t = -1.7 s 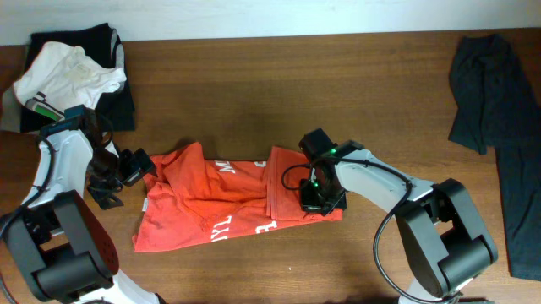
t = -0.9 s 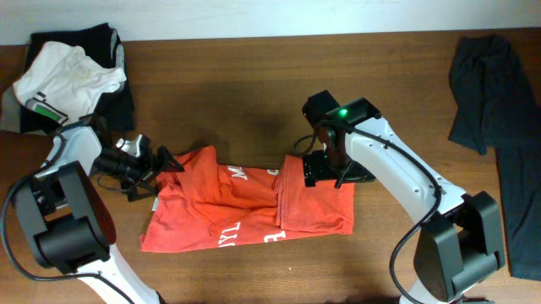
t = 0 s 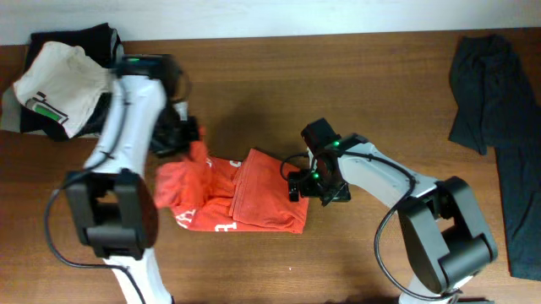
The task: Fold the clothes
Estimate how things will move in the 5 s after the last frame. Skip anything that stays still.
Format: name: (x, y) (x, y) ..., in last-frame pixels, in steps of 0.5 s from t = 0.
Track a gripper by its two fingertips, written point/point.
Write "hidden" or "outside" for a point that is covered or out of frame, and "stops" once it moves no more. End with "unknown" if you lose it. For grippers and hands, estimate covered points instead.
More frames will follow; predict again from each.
red printed t-shirt: (233, 193) (252, 194) (263, 195) (263, 195) (263, 195) (263, 195) (263, 195) (263, 195) (263, 196) (267, 203) (267, 204)
robot's left gripper: (187, 162)/(188, 161) (271, 179)/(283, 180) (212, 152)/(246, 150) (261, 158)/(290, 162) (295, 174)/(295, 174) (300, 166)/(333, 177) (205, 180)/(241, 174) (231, 196)/(247, 195) (267, 201)/(267, 201) (275, 222)/(311, 236) (222, 171)/(253, 170)
robot's right gripper: (290, 199)/(326, 199) (303, 189)/(336, 197) (349, 147)/(383, 160) (343, 146)/(377, 157) (344, 144)/(378, 154) (383, 139)/(415, 157) (384, 138)/(416, 157) (384, 138)/(416, 157) (384, 137)/(415, 156) (381, 137)/(412, 157) (310, 191)/(322, 190)

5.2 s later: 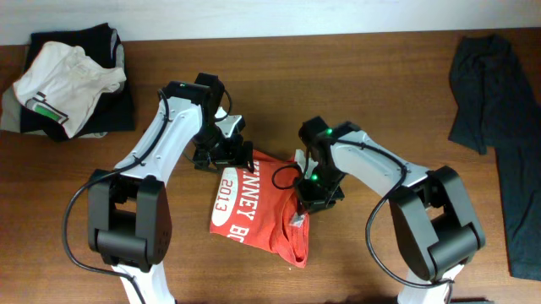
red printed t-shirt: (266, 204) (268, 205) (269, 205) (269, 197) (211, 143) (154, 90) (105, 63) (68, 76) stops
robot's left gripper: (223, 171)/(253, 170) (216, 168)/(252, 168) (208, 189)/(236, 185) (250, 196)/(256, 196) (192, 96)/(192, 96) (123, 56)/(124, 56) (50, 45)/(51, 45) (4, 97)/(39, 87) (1, 41)/(1, 41) (80, 71)/(99, 64) (40, 11)/(85, 2)
robot's right gripper: (299, 213)/(307, 212) (350, 204)/(353, 204) (378, 161)/(414, 177) (377, 160)/(412, 175) (377, 160)/(412, 175) (377, 160)/(412, 175) (377, 160)/(412, 175) (377, 160)/(412, 175) (377, 160)/(412, 175) (377, 160)/(412, 175) (371, 142)/(403, 158)

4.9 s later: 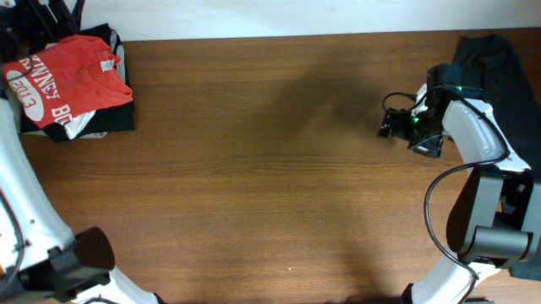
robot's left gripper: (37, 6)/outside (57, 36)/(97, 23) (57, 37)/(97, 23) (57, 36)/(97, 23) (57, 37)/(97, 23) (57, 37)/(97, 23) (57, 37)/(97, 23) (71, 75)/(124, 63) (91, 177)/(147, 170) (118, 187)/(168, 184) (124, 197)/(169, 190)
robot's right gripper: (379, 135)/(413, 149) (399, 114)/(439, 119) (425, 163)/(481, 157) (387, 190)/(432, 183) (372, 189)/(414, 180) (389, 183)/(433, 184) stops

